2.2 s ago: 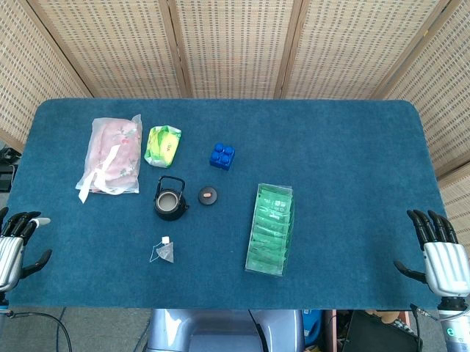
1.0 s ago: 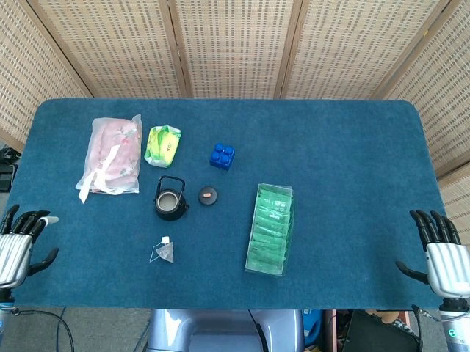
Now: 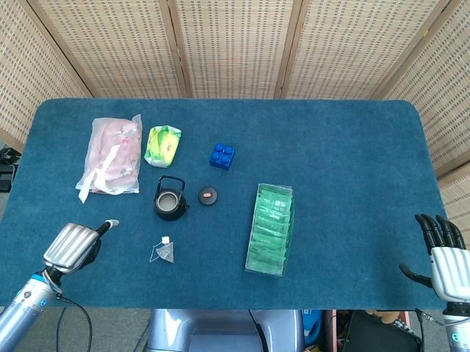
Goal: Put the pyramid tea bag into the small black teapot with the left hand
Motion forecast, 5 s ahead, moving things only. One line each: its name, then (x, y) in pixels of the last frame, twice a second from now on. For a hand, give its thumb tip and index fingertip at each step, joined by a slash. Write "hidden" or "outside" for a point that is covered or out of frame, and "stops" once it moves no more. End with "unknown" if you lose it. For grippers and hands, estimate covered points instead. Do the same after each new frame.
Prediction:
left robot hand: (99, 241)/(118, 222) (125, 244)/(146, 226) (144, 249)/(164, 234) (151, 251)/(169, 239) (151, 252)/(168, 240) (132, 254)/(149, 240) (113, 253)/(129, 238) (111, 241)/(125, 232) (106, 231)/(116, 225) (104, 230)/(116, 220) (106, 239)/(116, 216)
right robot hand: (400, 265)/(416, 215) (404, 266)/(421, 216) (408, 268)/(426, 218) (410, 269)/(429, 220) (411, 270)/(430, 220) (410, 269)/(428, 219) (409, 269)/(427, 219) (411, 270)/(430, 220) stops

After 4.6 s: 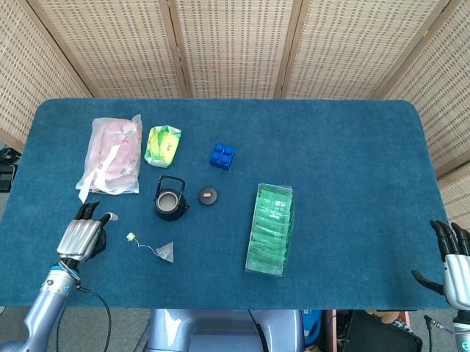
pyramid tea bag with string and tag: (164, 252) (164, 252) (164, 252) (164, 252) (164, 252) (164, 252) (164, 252) (164, 252) (164, 252) (164, 251) (157, 227)
left robot hand: (104, 230)/(117, 219) (106, 241)/(116, 215) (111, 250)/(115, 217) (118, 242)/(120, 225) (123, 241)/(124, 228) (127, 241)/(128, 231) (130, 241)/(132, 233) (132, 240)/(132, 234) (133, 239)/(133, 235) (135, 232)/(135, 229) (141, 214)/(141, 211)
right robot hand: (412, 271)/(430, 221) (412, 271)/(430, 221) (412, 272)/(431, 222) (414, 273)/(434, 223) (416, 273)/(437, 224) (418, 275)/(440, 226) (420, 276)/(442, 227) stops

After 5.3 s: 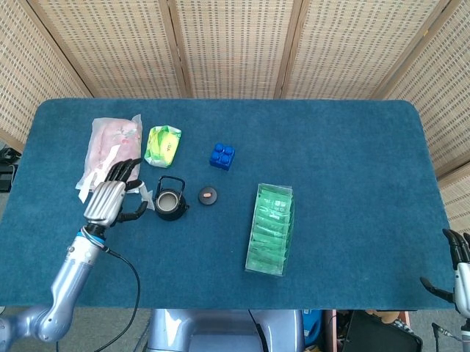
pyramid tea bag with string and tag: (149, 201) (174, 206) (171, 197) (167, 201) stops
left robot hand: (146, 202)/(146, 199) (149, 181)/(149, 178) (148, 188)/(148, 185) (140, 208)/(142, 202) (134, 223)/(140, 206) (129, 221)/(135, 197) (133, 220)/(147, 203) (146, 220)/(158, 202) (152, 220)/(163, 204) (151, 216)/(163, 199) (154, 219)/(164, 204)

